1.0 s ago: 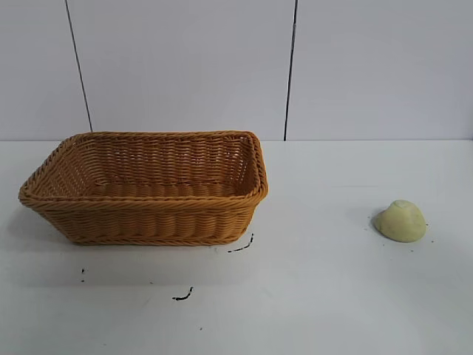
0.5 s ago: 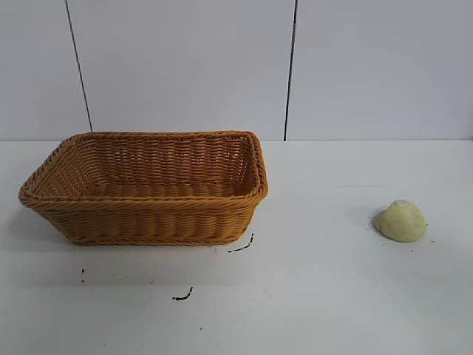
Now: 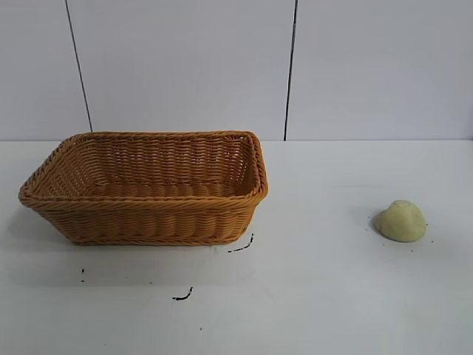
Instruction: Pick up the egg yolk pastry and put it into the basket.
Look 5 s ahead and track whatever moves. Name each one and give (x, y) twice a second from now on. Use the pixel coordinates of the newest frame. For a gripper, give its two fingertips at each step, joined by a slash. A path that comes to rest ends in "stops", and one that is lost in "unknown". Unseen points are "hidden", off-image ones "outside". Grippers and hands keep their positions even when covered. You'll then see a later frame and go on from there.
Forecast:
pale yellow egg yolk pastry: (401, 220) (401, 220) (401, 220) (401, 220) (401, 220) (401, 220) (402, 218) (394, 176) (373, 85) (286, 108) (187, 152)
black robot gripper: outside outside outside (399, 158)/(459, 159) (389, 193)/(446, 190) (380, 219)/(435, 215) (388, 226)/(424, 218) (388, 186)/(409, 175) (366, 95)/(387, 84) (280, 118)/(299, 107) (183, 163)/(198, 152)

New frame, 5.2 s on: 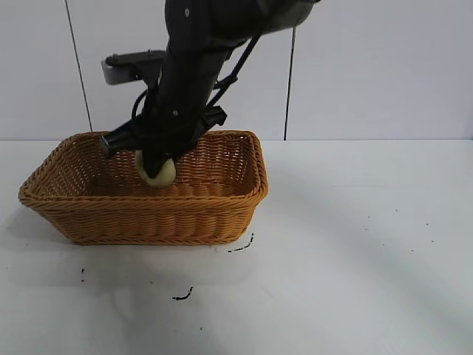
pale yellow egg yolk pastry: (155, 166) (162, 189) stops
black robot gripper: (152, 177)/(166, 166) (147, 169)/(175, 156) (125, 113)/(178, 101) (205, 97)/(257, 88) (284, 81)/(336, 75) (364, 64)/(414, 63) (430, 28)/(460, 27) outside outside outside outside

